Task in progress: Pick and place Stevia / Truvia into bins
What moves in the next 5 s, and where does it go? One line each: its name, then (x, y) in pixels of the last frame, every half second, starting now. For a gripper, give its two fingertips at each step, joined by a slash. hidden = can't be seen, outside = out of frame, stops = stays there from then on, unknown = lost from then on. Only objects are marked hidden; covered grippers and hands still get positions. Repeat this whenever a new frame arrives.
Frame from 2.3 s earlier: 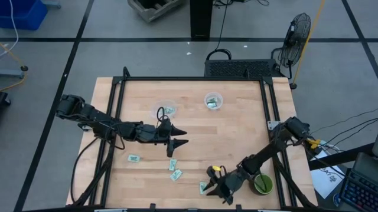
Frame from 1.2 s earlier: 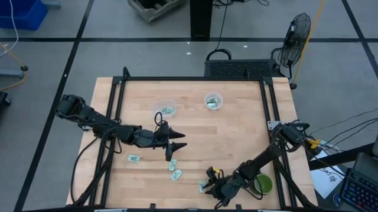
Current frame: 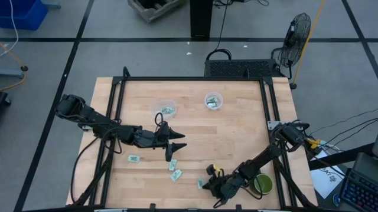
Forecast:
green sweetener packet: (201, 184) (200, 168) (202, 139) (206, 118) (210, 107) (211, 103) stops
robot's left gripper: (185, 136)/(187, 144) (185, 136)/(187, 144) (185, 136)/(186, 144) (185, 136)/(186, 144) (184, 134)/(187, 142) (184, 134)/(187, 142) (183, 147)/(183, 156) (176, 155)/(178, 164) (181, 171)/(181, 180) (180, 173)/(181, 182) (178, 169)/(180, 178)
robot's right gripper: (202, 188)/(202, 188) (199, 174)/(199, 174) (200, 143)/(200, 143) (209, 112)/(209, 112) (209, 103)/(209, 103) (208, 101)/(210, 99) (202, 121)/(203, 117) (197, 148)/(197, 143) stops

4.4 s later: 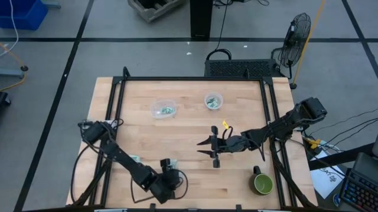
robot's left gripper: (179, 173)/(180, 182) (178, 169)/(180, 178) (179, 171)/(179, 174) (180, 174)/(181, 174) (183, 164)/(184, 165) (178, 133)/(179, 134) (171, 114)/(171, 114) (163, 103)/(163, 103) (162, 104)/(166, 107) (173, 118)/(176, 123) (162, 147)/(163, 153)
robot's right gripper: (197, 150)/(197, 145) (197, 150)/(197, 145) (197, 150)/(197, 145) (197, 150)/(197, 145) (197, 150)/(197, 145) (198, 150)/(197, 145) (198, 150)/(198, 145) (198, 150)/(198, 145) (198, 150)/(198, 145) (199, 158)/(198, 152) (199, 157)/(198, 152)

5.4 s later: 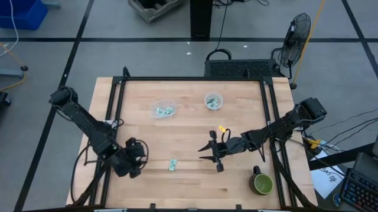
robot's left gripper: (146, 157)/(147, 163) (138, 164)/(138, 170) (136, 162)/(137, 168) (135, 157)/(136, 163) (136, 156)/(137, 162) (134, 156)/(136, 162) (136, 157)/(137, 160) (142, 154)/(142, 155) (155, 139)/(155, 139) (163, 111)/(163, 111) (161, 105)/(162, 105)

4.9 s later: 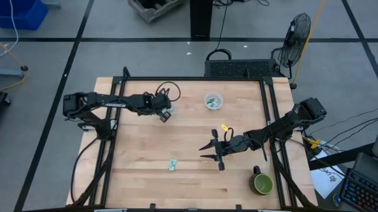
green sweetener packet: (172, 165) (172, 165) (172, 165) (172, 165) (172, 165) (172, 165) (172, 164) (172, 164) (172, 163) (178, 154) (185, 144)
robot's left gripper: (161, 105)/(161, 105) (160, 105)/(165, 109) (176, 125)/(179, 133) (173, 152)/(174, 161) (165, 157)/(164, 166) stops
robot's right gripper: (200, 156)/(199, 150) (200, 156)/(199, 150) (202, 162)/(201, 157) (187, 177)/(184, 171) (176, 177)/(173, 172) (176, 171)/(173, 166) (174, 171)/(172, 167) (172, 172)/(170, 168) (174, 167)/(173, 166) (172, 164)/(172, 164) (179, 156)/(179, 156)

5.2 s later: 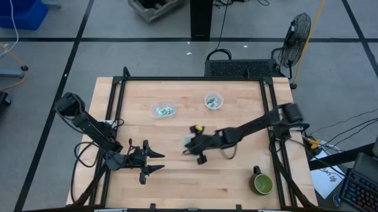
green sweetener packet: (187, 141) (202, 118) (210, 104) stops
robot's left gripper: (165, 157)/(164, 166) (166, 155)/(166, 164) (167, 153)/(167, 162) (167, 153)/(167, 162) (168, 153)/(168, 162) (169, 134)/(170, 142) (160, 124)/(160, 131) (155, 122)/(155, 129) (153, 118)/(154, 126) (148, 116)/(149, 123) (146, 120)/(145, 127)
robot's right gripper: (184, 147)/(184, 147) (204, 105)/(204, 105) (208, 98)/(208, 98) (208, 99)/(210, 97) (203, 117)/(204, 114) (224, 137)/(223, 133) (233, 139)/(233, 135) (239, 138)/(239, 134) (238, 132)/(238, 128) (237, 125)/(237, 121) (238, 118)/(238, 115)

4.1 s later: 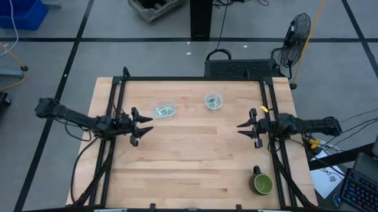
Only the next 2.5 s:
robot's left gripper: (153, 119)/(153, 127) (147, 118)/(146, 125) stops
robot's right gripper: (238, 131)/(237, 127) (236, 122)/(237, 118) (238, 118)/(238, 115) stops

